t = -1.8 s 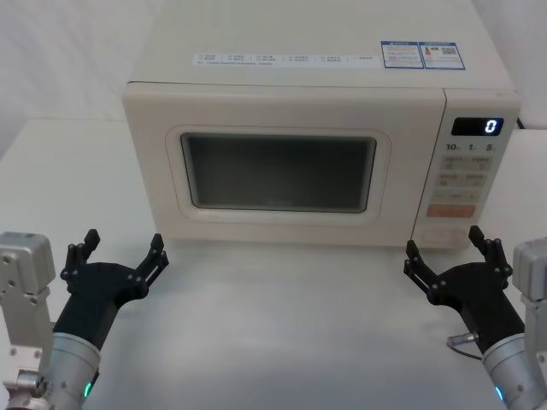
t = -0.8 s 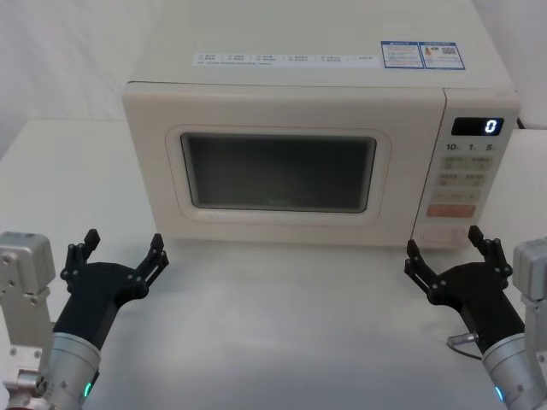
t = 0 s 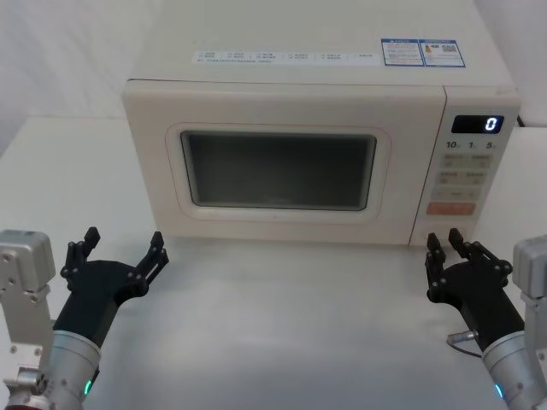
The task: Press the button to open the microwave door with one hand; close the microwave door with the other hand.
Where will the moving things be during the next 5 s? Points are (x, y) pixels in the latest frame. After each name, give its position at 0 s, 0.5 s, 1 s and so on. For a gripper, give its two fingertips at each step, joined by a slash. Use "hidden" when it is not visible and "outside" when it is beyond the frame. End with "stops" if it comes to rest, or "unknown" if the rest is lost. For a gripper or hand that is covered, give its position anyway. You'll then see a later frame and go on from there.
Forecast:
cream microwave door with window: (284, 163) (284, 163) (284, 163) (284, 163) (284, 163) (284, 163) (284, 163) (284, 163) (284, 163) (280, 177) (273, 200)
right gripper: (432, 235)/(453, 230) (442, 236)/(448, 234) (443, 241)/(449, 239) (444, 246)/(450, 245) (444, 244)/(450, 243) (442, 238)/(448, 237) (437, 235)/(443, 234) (437, 233)/(443, 232) (439, 231)/(445, 231) stops

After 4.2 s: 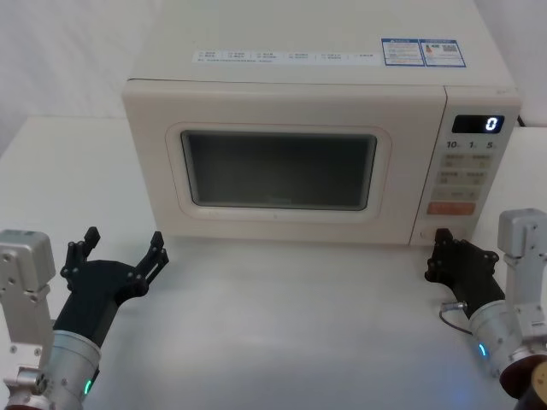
cream microwave door with window: (284, 163) (277, 186) (270, 209) (257, 229) (221, 241) (185, 252) (178, 255) stops
right gripper: (440, 230)/(446, 230) (438, 229)/(445, 229) (437, 227)/(443, 227) (435, 226)/(442, 226) (436, 225)/(443, 225) (437, 225)/(443, 225) (439, 228)/(445, 227) (442, 231)/(448, 231) (445, 231)/(451, 231) (460, 237)/(466, 236) (452, 237)/(469, 234)

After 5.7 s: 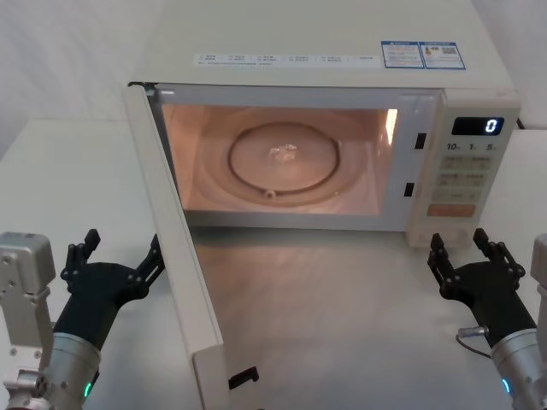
cream microwave door with window: (178, 255) (178, 255) (178, 255) (178, 255) (178, 255) (178, 255) (178, 255) (187, 254) (221, 252) (228, 252) (243, 246)
left gripper: (94, 231)/(157, 236) (94, 229)/(157, 233) (78, 219)/(143, 223) (76, 218)/(126, 223) (94, 222)/(122, 225) (112, 225)/(122, 226) (115, 180)/(122, 183) (126, 153)/(133, 158) (149, 171)/(154, 177) (183, 180)/(189, 185) (211, 189)/(217, 193)

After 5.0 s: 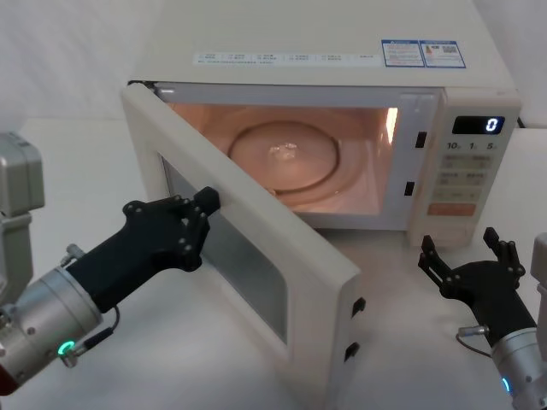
cream microwave door with window: (242, 247) (257, 236) (266, 226) (272, 218) (274, 216) (275, 214) (276, 211) (279, 204) (281, 197) (283, 189) (285, 179)
left gripper: (209, 189)/(215, 193) (239, 185)/(246, 189) (265, 183)/(272, 186) (279, 177)/(286, 181) (273, 169)/(281, 172) (267, 160)/(274, 163) (268, 157)/(275, 161) (281, 153)/(288, 157) (311, 151)/(319, 154) (336, 152)/(343, 155) (337, 134)/(343, 137)
right gripper: (427, 237)/(489, 229) (427, 239)/(489, 231) (427, 239)/(489, 231) (427, 239)/(489, 231) (427, 238)/(489, 231) (432, 225)/(495, 217) (442, 227)/(508, 218) (449, 235)/(515, 225) stops

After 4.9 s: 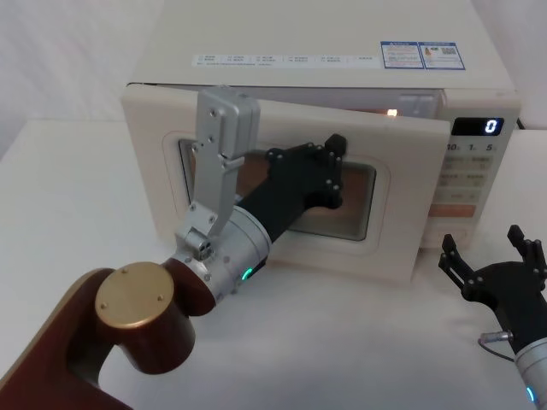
cream microwave door with window: (285, 180) (285, 173) (284, 166) stops
left gripper: (337, 135)/(344, 138) (336, 126)/(342, 129) (334, 117)/(340, 120) (330, 110)/(337, 114) (338, 122)/(344, 126) (308, 154)/(315, 157) (231, 185)/(238, 188) (169, 211)/(176, 213) (132, 218)/(146, 220) (106, 216)/(133, 219) (79, 214)/(119, 217)

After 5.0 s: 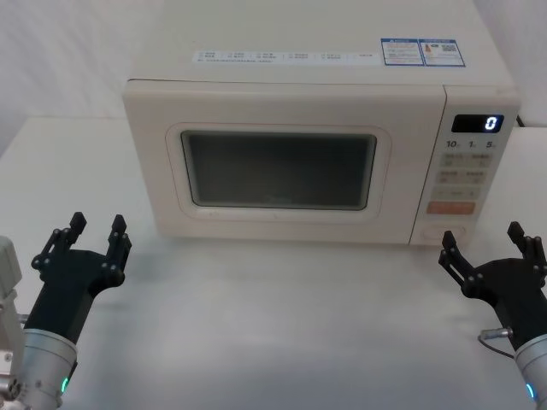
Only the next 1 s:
left gripper: (79, 214)/(119, 217) (85, 223)/(137, 228) (91, 231)/(155, 238)

